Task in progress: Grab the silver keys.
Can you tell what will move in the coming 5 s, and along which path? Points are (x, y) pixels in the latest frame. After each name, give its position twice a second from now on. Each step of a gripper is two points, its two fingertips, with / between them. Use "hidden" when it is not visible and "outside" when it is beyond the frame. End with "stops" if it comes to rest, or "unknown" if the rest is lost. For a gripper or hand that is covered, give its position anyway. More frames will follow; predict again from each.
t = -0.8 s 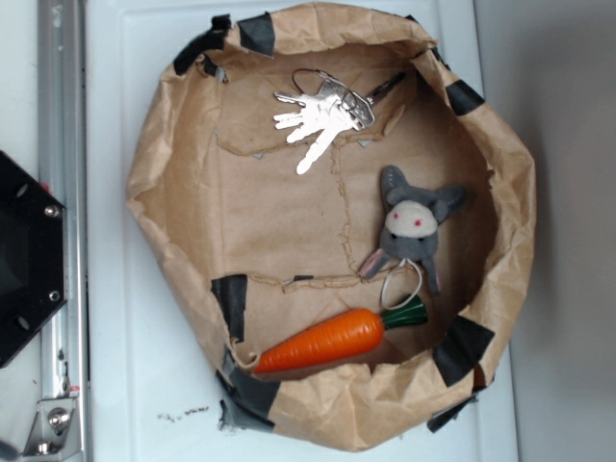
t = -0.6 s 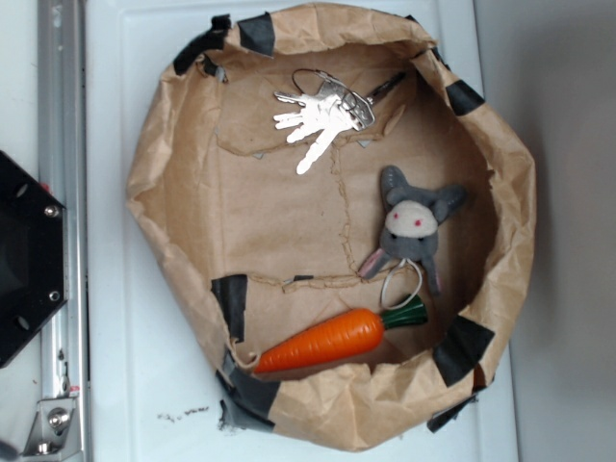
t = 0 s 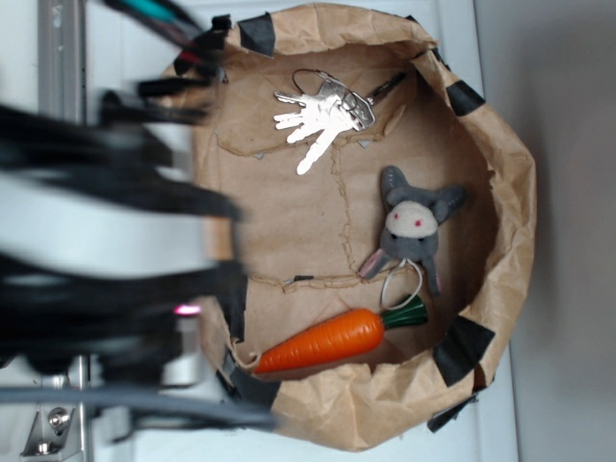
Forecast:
robot's right gripper: (189, 201)/(191, 333) (336, 144)/(302, 250) (321, 120)/(290, 227) (343, 146)/(301, 239) (368, 169)/(311, 239) (407, 119)/(348, 185) (388, 88)/(326, 156) (383, 76)/(321, 144) (374, 67)/(312, 132) (364, 64)/(304, 126) (346, 76)/(295, 127)

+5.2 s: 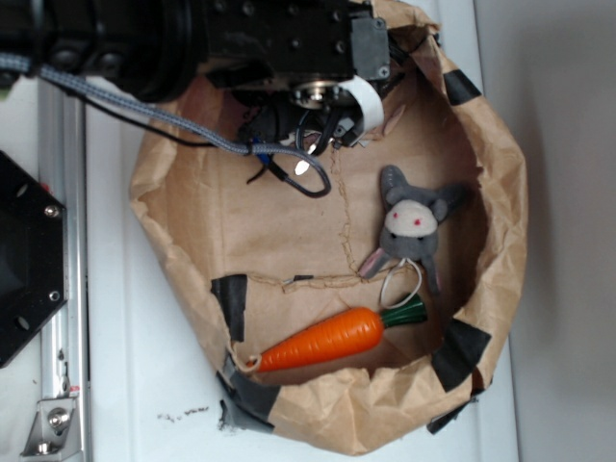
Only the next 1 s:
silver keys: (329, 114) (327, 116) (318, 120)
robot's right gripper: (341, 85)/(302, 123) (331, 97)/(312, 115) (328, 107)/(309, 127)

